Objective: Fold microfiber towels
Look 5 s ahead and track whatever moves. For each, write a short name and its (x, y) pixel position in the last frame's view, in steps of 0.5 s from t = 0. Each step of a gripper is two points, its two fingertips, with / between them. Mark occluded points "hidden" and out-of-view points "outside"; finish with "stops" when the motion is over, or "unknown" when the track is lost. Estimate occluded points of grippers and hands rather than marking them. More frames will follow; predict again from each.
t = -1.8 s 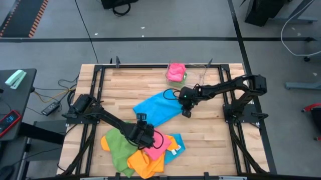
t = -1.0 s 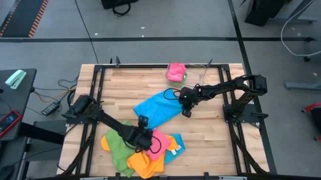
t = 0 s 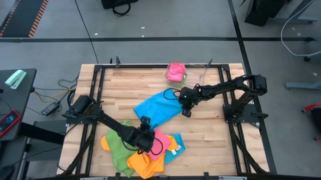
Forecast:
robot's left gripper: (150, 126)/(150, 129) (151, 128)/(151, 128) (151, 133)/(151, 133) (149, 129)/(149, 135) (141, 112)/(141, 118) (135, 109)/(135, 114) (135, 109)/(135, 114) (137, 108)/(134, 114) (140, 111)/(135, 117) (139, 109)/(135, 115) (138, 113)/(138, 113)
robot's right gripper: (182, 108)/(182, 108) (182, 108)/(182, 108) (182, 108)/(182, 107) (182, 108)/(182, 108) (182, 109)/(182, 107) (188, 110)/(190, 106) (175, 106)/(176, 102) (169, 113)/(169, 108) (169, 113)/(169, 109) (169, 113)/(169, 109) (167, 117)/(167, 112)

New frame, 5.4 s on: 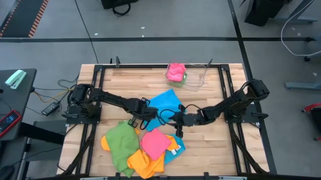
blue microfiber towel: (161, 110) (161, 109) (159, 109) (155, 108) (152, 107) (153, 107) (154, 107) (154, 108) (154, 109) (156, 109) (158, 108)
robot's left gripper: (141, 114)/(141, 114) (145, 113)/(145, 113) (137, 112)/(137, 112) (131, 104)/(131, 105) (137, 100)/(134, 104) (146, 105)/(144, 110) (140, 101)/(139, 105) (147, 93)/(147, 96) (145, 101)/(144, 104) (145, 95)/(145, 97) (151, 91)/(151, 93)
robot's right gripper: (167, 124)/(168, 119) (159, 126)/(160, 121) (161, 127)/(162, 123) (166, 120)/(167, 116) (176, 111)/(178, 107) (171, 105)/(173, 101) (168, 102)/(169, 98) (172, 111)/(174, 107) (172, 110)/(174, 106) (177, 105)/(178, 101) (182, 107)/(184, 103)

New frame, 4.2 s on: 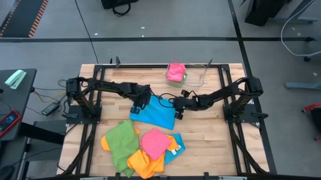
blue microfiber towel: (154, 110) (156, 109) (159, 108) (160, 107) (161, 107) (161, 107) (161, 107) (161, 107) (165, 109) (174, 113) (181, 116)
robot's left gripper: (143, 101)/(142, 104) (149, 93)/(148, 95) (154, 94)/(153, 95) (157, 108)/(157, 112) (158, 110)/(158, 114) (157, 107)/(157, 112) (157, 107)/(158, 112) (157, 107)/(158, 112) (158, 108)/(158, 112) (160, 108)/(160, 112) (163, 108)/(163, 112)
robot's right gripper: (173, 106)/(174, 102) (179, 106)/(180, 102) (183, 104)/(184, 101) (186, 107)/(186, 103) (183, 115)/(181, 110) (180, 117)/(177, 112) (182, 117)/(178, 113) (179, 116)/(177, 114) (181, 116)/(181, 116) (191, 121)/(191, 121) (198, 126)/(198, 126)

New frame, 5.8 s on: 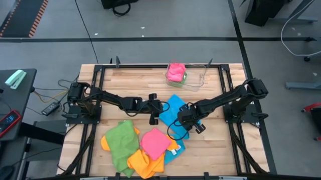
robot's right gripper: (188, 123)/(188, 122) (186, 121)/(186, 121) (186, 122)/(184, 118) (189, 118)/(188, 113) (186, 119)/(184, 114) (187, 117)/(186, 112) (188, 114)/(187, 110) (188, 113)/(188, 108) (189, 114)/(188, 107) (188, 115)/(188, 110) (189, 113)/(189, 112)

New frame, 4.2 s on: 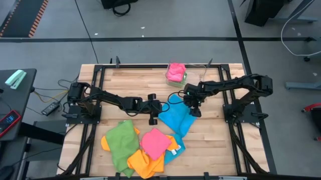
robot's right gripper: (190, 115)/(189, 109) (188, 114)/(188, 111) (188, 112)/(188, 112) (184, 111)/(184, 111) (184, 106)/(184, 105) (182, 101)/(182, 101) (182, 101)/(182, 101) (181, 102)/(181, 102) (180, 102)/(181, 100) (178, 98)/(180, 94) (172, 115)/(172, 110)

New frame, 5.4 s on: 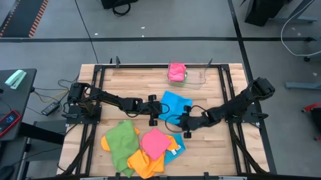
robot's right gripper: (175, 124)/(175, 119) (171, 128)/(172, 121) (173, 127)/(173, 118) (174, 123)/(174, 117) (174, 120)/(175, 118) (171, 118)/(171, 117) (170, 118)/(171, 117) (167, 116)/(167, 115) (167, 116)/(168, 115) (166, 116)/(166, 115) (165, 115)/(165, 114)

